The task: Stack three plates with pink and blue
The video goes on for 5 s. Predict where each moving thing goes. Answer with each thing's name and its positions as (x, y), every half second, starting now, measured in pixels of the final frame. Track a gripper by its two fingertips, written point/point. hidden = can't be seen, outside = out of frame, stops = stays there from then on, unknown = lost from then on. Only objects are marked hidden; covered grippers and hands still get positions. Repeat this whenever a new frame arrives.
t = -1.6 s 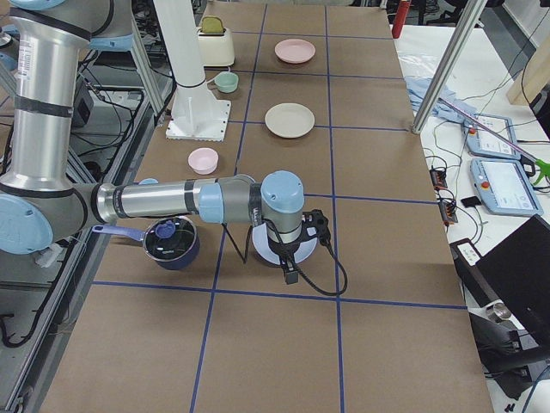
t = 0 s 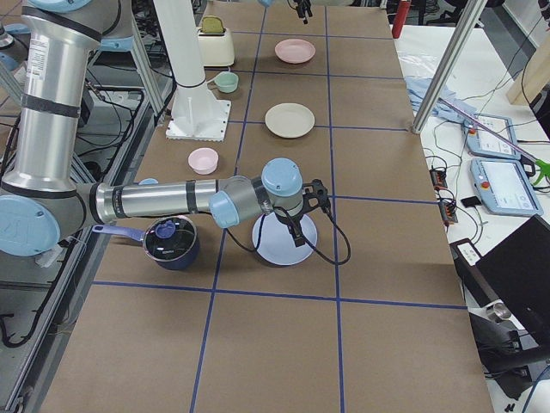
pink plate: (295, 51) (295, 51) (294, 51) (290, 54) (293, 54) (293, 65) (290, 91) (288, 113) (289, 118) stops
robot's left gripper: (310, 18)/(306, 25) (303, 34)/(299, 41) (299, 43)/(296, 46) (297, 45)/(296, 46) (299, 43)/(299, 43) (302, 55)/(301, 55) (295, 89)/(295, 90) (292, 99)/(292, 100) (298, 90)/(296, 94) (317, 49)/(310, 57) (325, 19)/(316, 28)
robot's right gripper: (289, 213)/(298, 240) (287, 214)/(297, 240) (287, 214)/(296, 240) (286, 214)/(296, 240) (284, 215)/(294, 241) (284, 215)/(293, 242) (283, 215)/(293, 242) (283, 215)/(293, 242) (283, 217)/(292, 243) (282, 220)/(289, 245) (279, 233)/(282, 256)

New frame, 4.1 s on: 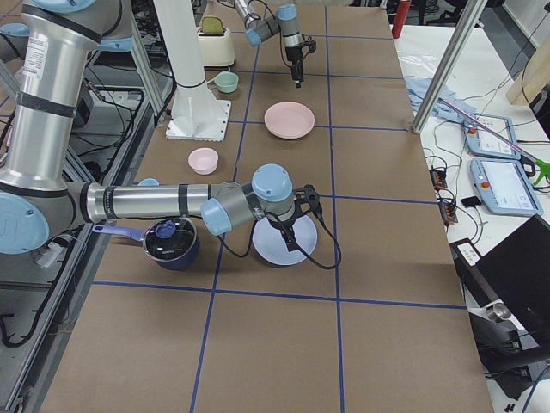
light blue plate: (284, 236) (284, 236) (284, 236) (284, 236) (285, 235) (288, 221) (297, 195) (304, 152) (305, 113) (295, 116) (289, 118)
robot's left gripper: (302, 84)/(299, 89) (321, 39)/(313, 47) (325, 18)/(316, 27) (325, 17)/(316, 26) (325, 16)/(316, 26) (325, 16)/(316, 25) (325, 3)/(319, 13) outside/(312, 1) outside/(308, 0) stops
robot's right gripper: (283, 218)/(292, 244) (281, 220)/(287, 245) (279, 237)/(281, 260) (278, 254)/(278, 272) (280, 258)/(281, 273) (286, 254)/(287, 256) (302, 216)/(302, 217) (316, 168)/(317, 169) (306, 129)/(306, 130) (291, 126)/(291, 127) (290, 127)/(291, 133)

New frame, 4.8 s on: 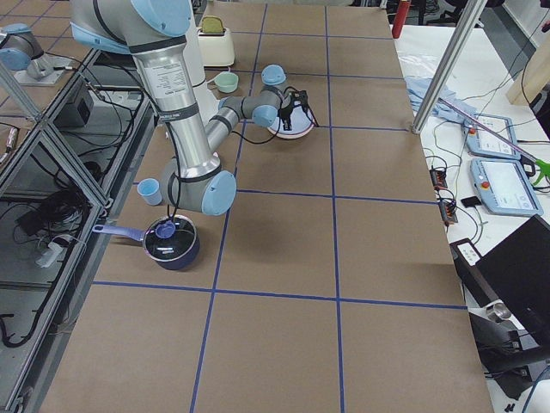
robot's left gripper: outside/(308, 0) outside/(308, 0) outside/(306, 0) outside outside stops
robot's right gripper: (290, 128)/(290, 130) (297, 126)/(298, 139) (315, 130)/(319, 147) (323, 166)/(333, 185) (302, 229)/(309, 254) (277, 260)/(282, 288) (268, 265)/(272, 294) (268, 265)/(272, 294) (269, 264)/(273, 293) (269, 262)/(272, 291) (268, 258)/(272, 287)

